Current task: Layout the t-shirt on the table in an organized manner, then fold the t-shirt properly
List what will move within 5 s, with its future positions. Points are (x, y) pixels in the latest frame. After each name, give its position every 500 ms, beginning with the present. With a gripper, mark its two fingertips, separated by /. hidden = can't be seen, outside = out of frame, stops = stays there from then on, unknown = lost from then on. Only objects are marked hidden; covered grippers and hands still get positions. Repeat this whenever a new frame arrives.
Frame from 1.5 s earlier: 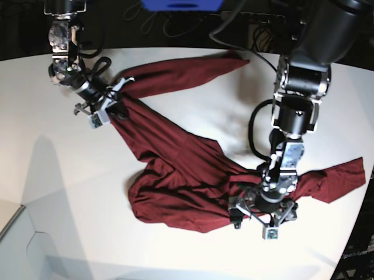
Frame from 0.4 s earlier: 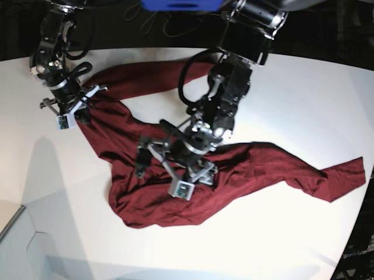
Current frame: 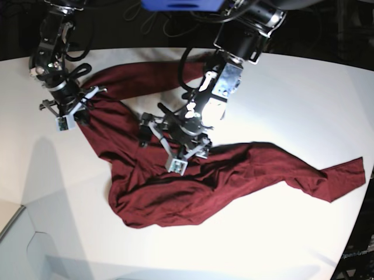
dark red long-sleeved t-shirt: (191, 156) (191, 156) (191, 156) (191, 154) (192, 152) (203, 148) (210, 145) (209, 146) (210, 142) stops
robot's left gripper: (178, 155)/(144, 144) (166, 155)/(138, 148) (155, 141)/(155, 141) (178, 108)/(178, 108) (156, 129)/(156, 129) (211, 118)/(211, 118) (232, 134)/(232, 134) (228, 128)/(228, 128) stops
robot's right gripper: (88, 125)/(87, 125) (88, 125)/(87, 125) (88, 124)/(87, 124) (84, 136)/(83, 136) (88, 137)/(87, 137) (83, 140)/(83, 140) (112, 153)/(112, 153) (134, 172)/(118, 177) (135, 177)/(120, 181) (146, 163)/(133, 168) (143, 164)/(136, 167)

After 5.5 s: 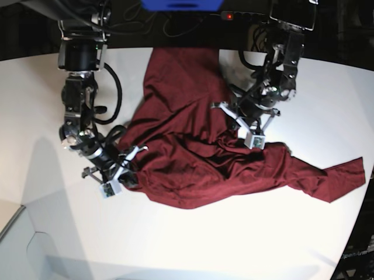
dark red long-sleeved t-shirt: (212, 141) (212, 141) (212, 141) (212, 141) (210, 142) (201, 152) (190, 181) (192, 185) (188, 185) (184, 187) (188, 197)
robot's left gripper: (229, 127)/(229, 127) (229, 127)/(229, 127) (229, 128)/(229, 128) (229, 128)/(229, 128) (229, 127)/(229, 127) (228, 150)/(228, 150) (269, 147)/(269, 147) (303, 138)/(303, 138) (302, 151)/(302, 151) (289, 162)/(289, 162) (150, 161)/(150, 161)
robot's right gripper: (136, 185)/(135, 185) (147, 174)/(133, 179) (148, 172)/(134, 178) (143, 174)/(142, 174) (139, 185)/(138, 186) (129, 242)/(128, 242) outside outside outside outside outside

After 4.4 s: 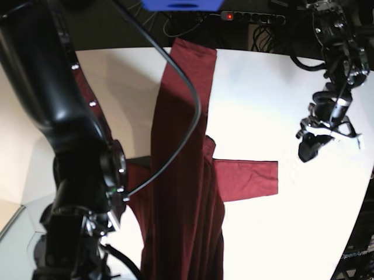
dark red long-sleeved t-shirt: (183, 184) (187, 195) (191, 206) (194, 217) (178, 218) (168, 215) (184, 212) (205, 212) (209, 205) (202, 194) (195, 183)
robot's left gripper: (302, 161)/(302, 161) (177, 151)/(177, 151) (121, 187)/(121, 186) (220, 191)/(220, 192) (272, 204)/(271, 204) (198, 164)/(198, 164) (127, 184)/(127, 184) (193, 212)/(193, 212) (264, 235)/(264, 235) (339, 227)/(339, 227) (302, 180)/(302, 180)

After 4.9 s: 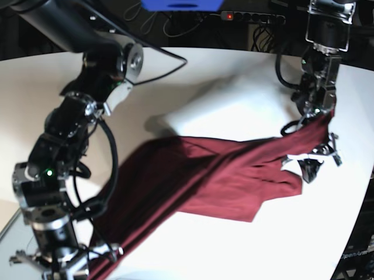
dark red long-sleeved t-shirt: (196, 184) (192, 178) (187, 171) (183, 166) (181, 167) stops
robot's left gripper: (309, 188)/(309, 188) (291, 163)/(291, 163) (270, 164)/(270, 164) (255, 170)/(255, 170) (254, 168)/(254, 168) (255, 177)/(255, 177) (253, 170)/(253, 170) (253, 167)/(253, 167) (255, 166)/(255, 166) (266, 171)/(266, 171) (262, 173)/(262, 173)
robot's right gripper: outside (64, 244)/(60, 244) (33, 217)/(21, 214) (116, 188)/(100, 192) (141, 153)/(127, 158) (201, 122)/(188, 136) (227, 108)/(215, 125) (221, 122)/(220, 123) (216, 154)/(215, 156) (223, 110)/(209, 128) (237, 117)/(220, 137)

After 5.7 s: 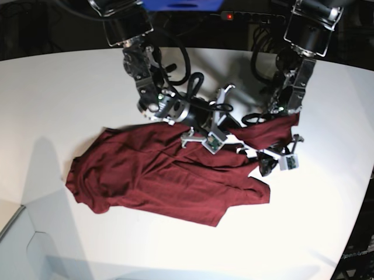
dark red long-sleeved t-shirt: (176, 169) (173, 170) (171, 168) (169, 164) (168, 163) (169, 162) (169, 162) (172, 161) (197, 151) (197, 148) (194, 146)
robot's left gripper: (261, 177)/(261, 177) (274, 166)/(274, 166) (303, 155)/(303, 155) (341, 159)/(341, 159) (289, 202)/(289, 202) (257, 184)/(238, 191) (255, 171)/(241, 174) (270, 178)/(269, 178) (289, 141)/(288, 142) (278, 104)/(274, 105) (288, 132)/(270, 135)
robot's right gripper: (240, 131)/(239, 133) (218, 163)/(216, 164) (183, 190)/(181, 191) (186, 163)/(184, 164) (206, 107)/(191, 122) (179, 115)/(159, 129) (179, 121)/(159, 135) (150, 141)/(129, 151) (143, 137)/(121, 147) (136, 119)/(114, 131) (118, 102)/(94, 113)

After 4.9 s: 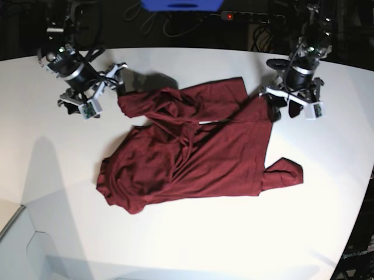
dark red long-sleeved t-shirt: (196, 146) (189, 143) (187, 145) (187, 143) (212, 136) (212, 135) (212, 135) (212, 135) (214, 134) (218, 128) (219, 126)
robot's left gripper: (287, 119)/(270, 122) (281, 153)/(264, 158) (253, 131)/(238, 135) (280, 138)/(264, 142) (309, 128)/(295, 134) (309, 128)/(295, 134) (310, 128)/(295, 134) (310, 128)/(296, 134) (307, 122)/(294, 127) (312, 95)/(300, 99) (314, 128)/(302, 135)
robot's right gripper: (126, 104)/(102, 116) (93, 104)/(68, 112) (99, 97)/(71, 108) (82, 88)/(56, 103) (50, 114)/(23, 120) (119, 168)/(88, 176) (157, 174)/(141, 181) (159, 179)/(155, 180) (118, 192)/(118, 192) (110, 177)/(109, 177) (149, 165)/(134, 172)

